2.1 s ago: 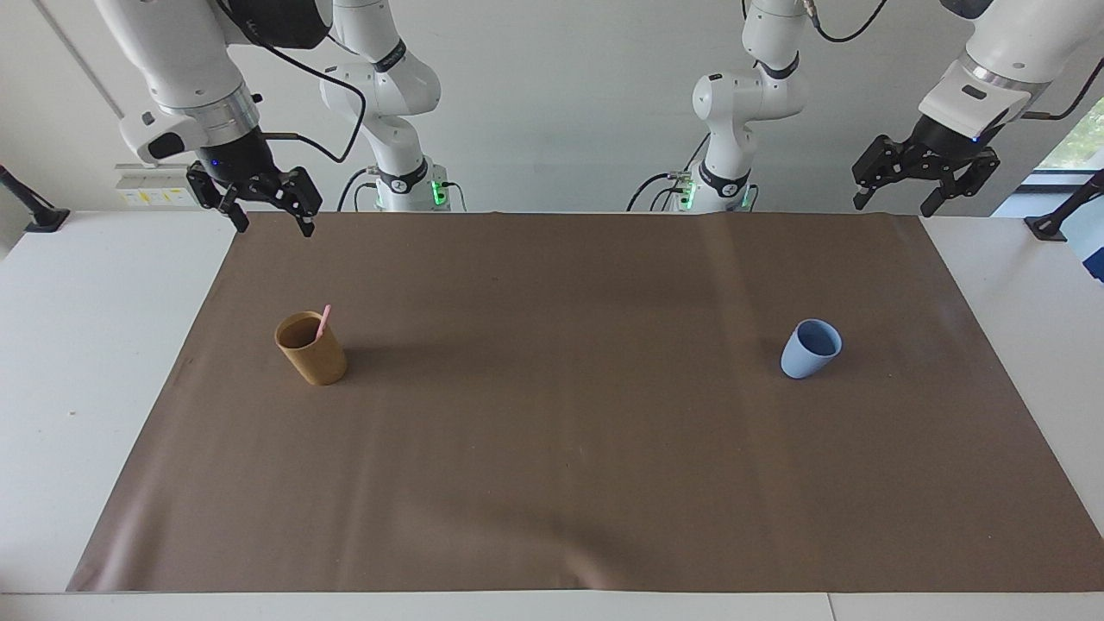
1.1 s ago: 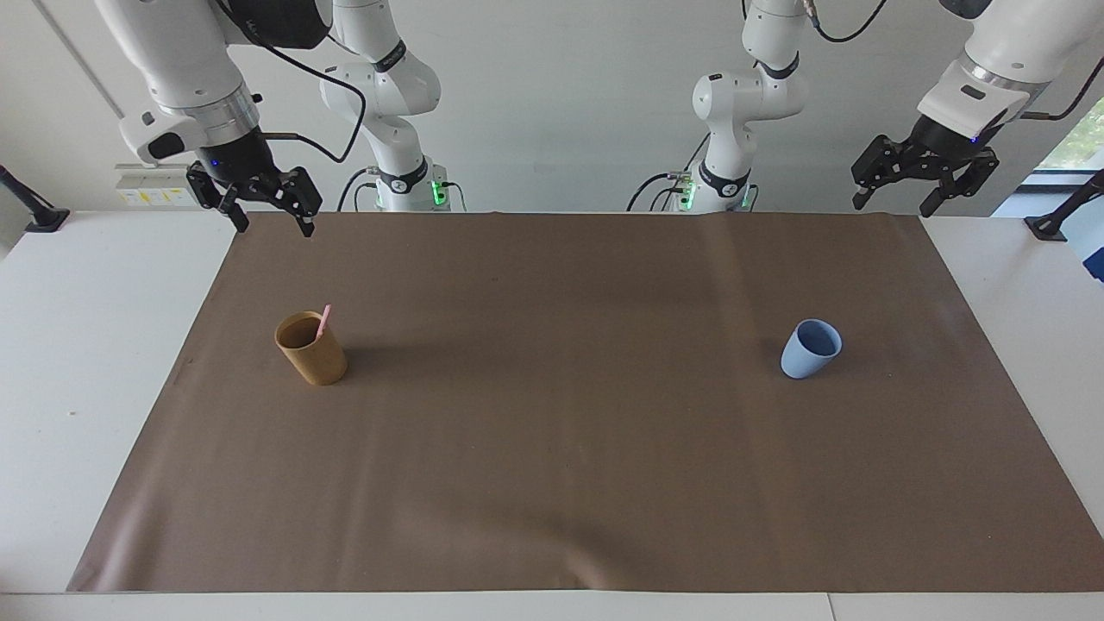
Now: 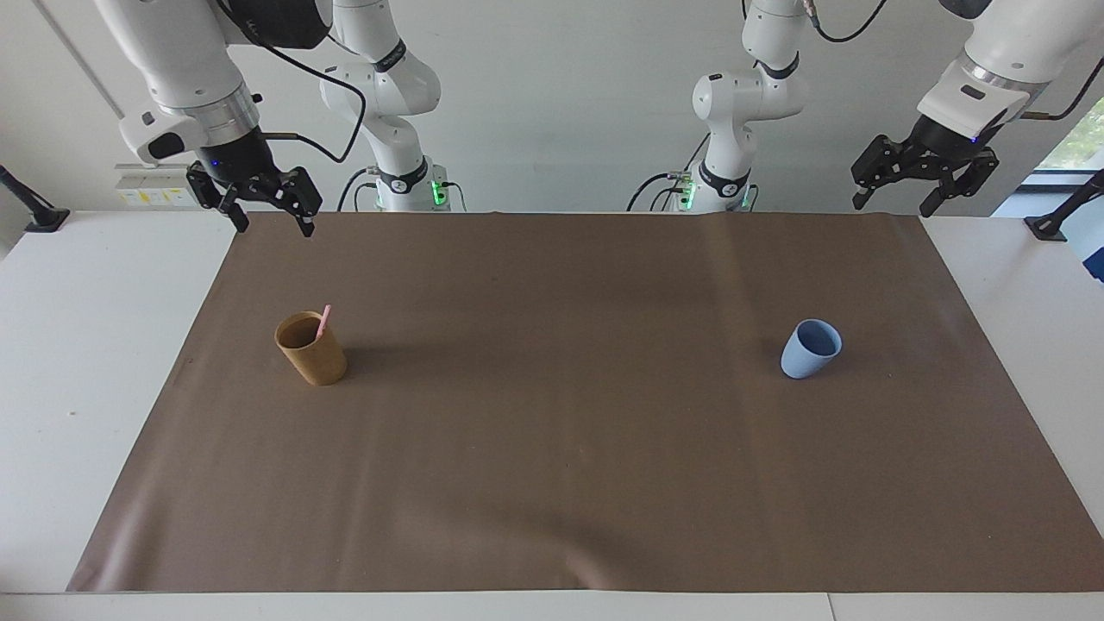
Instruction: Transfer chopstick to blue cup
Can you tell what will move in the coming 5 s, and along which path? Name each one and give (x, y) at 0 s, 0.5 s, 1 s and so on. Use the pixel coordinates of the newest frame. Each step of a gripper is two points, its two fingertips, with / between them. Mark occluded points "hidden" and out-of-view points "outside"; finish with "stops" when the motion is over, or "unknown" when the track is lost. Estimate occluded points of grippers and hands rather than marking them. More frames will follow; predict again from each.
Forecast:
robot's left gripper: (861, 205)/(925, 212) (862, 205)/(925, 212) (863, 205)/(927, 211) (863, 205)/(927, 211) (863, 205)/(927, 211) (863, 205)/(927, 211) (860, 205)/(923, 212) (865, 205)/(928, 211) (872, 210)/(935, 216) (860, 283)/(917, 287) (847, 326)/(899, 329)

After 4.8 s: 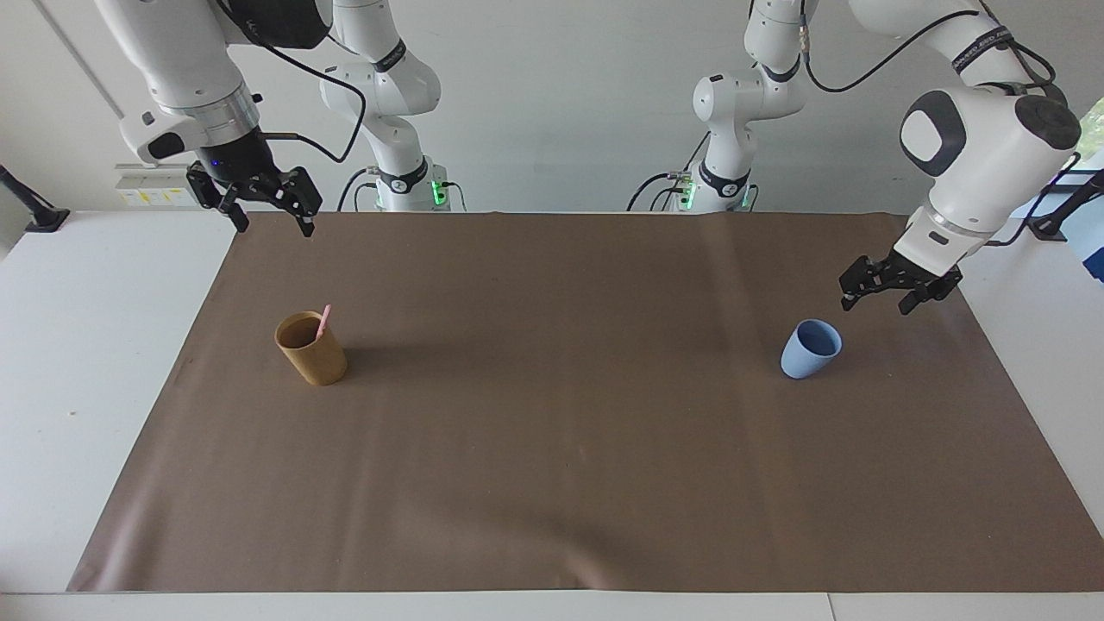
blue cup: (811, 348) (811, 348) (810, 348) (804, 348) (791, 344) (724, 339) (611, 316) (560, 308) (552, 315) stops
robot's left gripper: (849, 309)/(903, 312) (836, 344)/(885, 347) (818, 351)/(844, 353) (826, 352)/(828, 353) (818, 348)/(820, 349) (744, 344)/(746, 344) (626, 318)/(628, 318) (576, 309)/(578, 309) (569, 319)/(571, 319) (564, 320)/(578, 320) (577, 297)/(626, 298)

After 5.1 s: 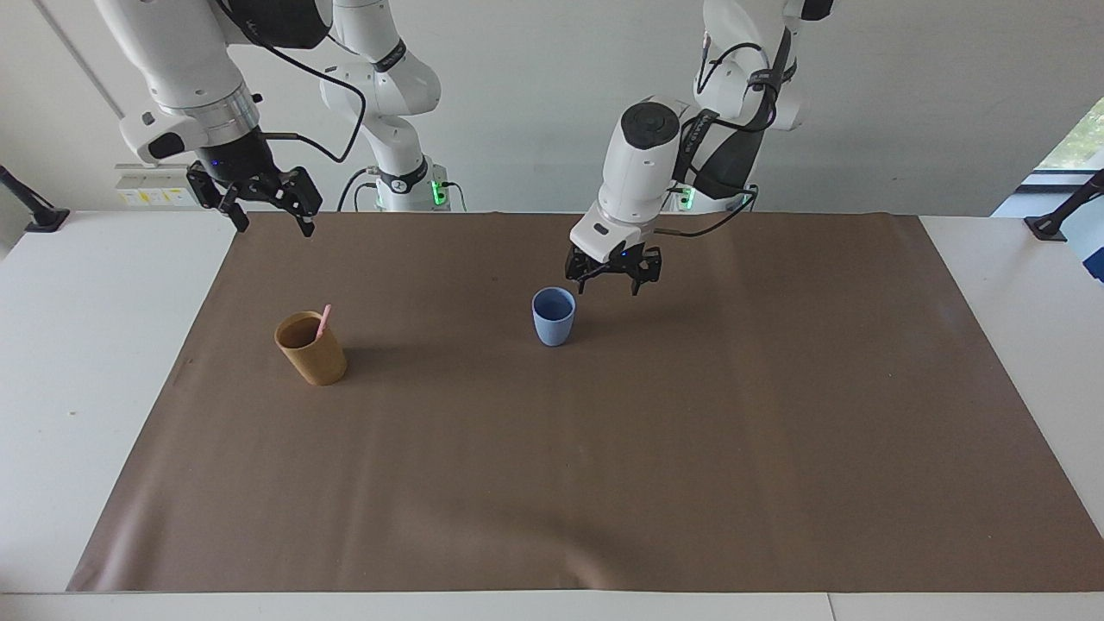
pink chopstick: (319, 338) (319, 338) (319, 338) (319, 338) (319, 338) (318, 339) (317, 342) (314, 351) (312, 345) (306, 325) (299, 274)
robot's left gripper: (584, 291)/(633, 292) (696, 276)/(752, 282) (793, 237)/(855, 244) (840, 225)/(904, 233) (842, 221)/(905, 229) stops
robot's right gripper: (246, 227)/(307, 232) (263, 257)/(320, 265) (296, 305)/(333, 325) (295, 306)/(311, 336) (311, 303)/(321, 336) (325, 308)/(331, 331) (328, 312)/(332, 326) (328, 314)/(330, 319) (328, 308)/(329, 311) (318, 286)/(319, 289) (315, 225)/(317, 227)

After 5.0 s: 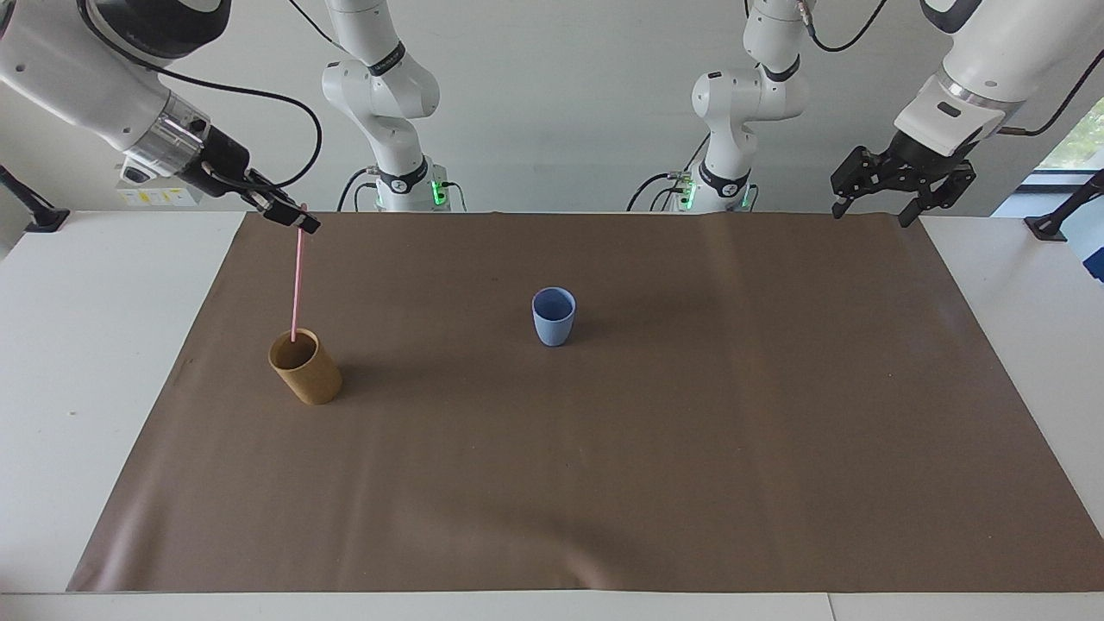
pink chopstick: (298, 274) (343, 242) (438, 237) (507, 240) (550, 243) (557, 258) (556, 274) stops
robot's right gripper: (314, 227)/(316, 229) (357, 188)/(360, 190) (451, 189)/(454, 191) (529, 191)/(532, 193) (562, 200)/(565, 202) (567, 217)/(569, 220) (572, 243)/(574, 246) (552, 239)/(572, 262) (472, 256)/(516, 270) (381, 238)/(441, 247) (277, 197)/(339, 209)

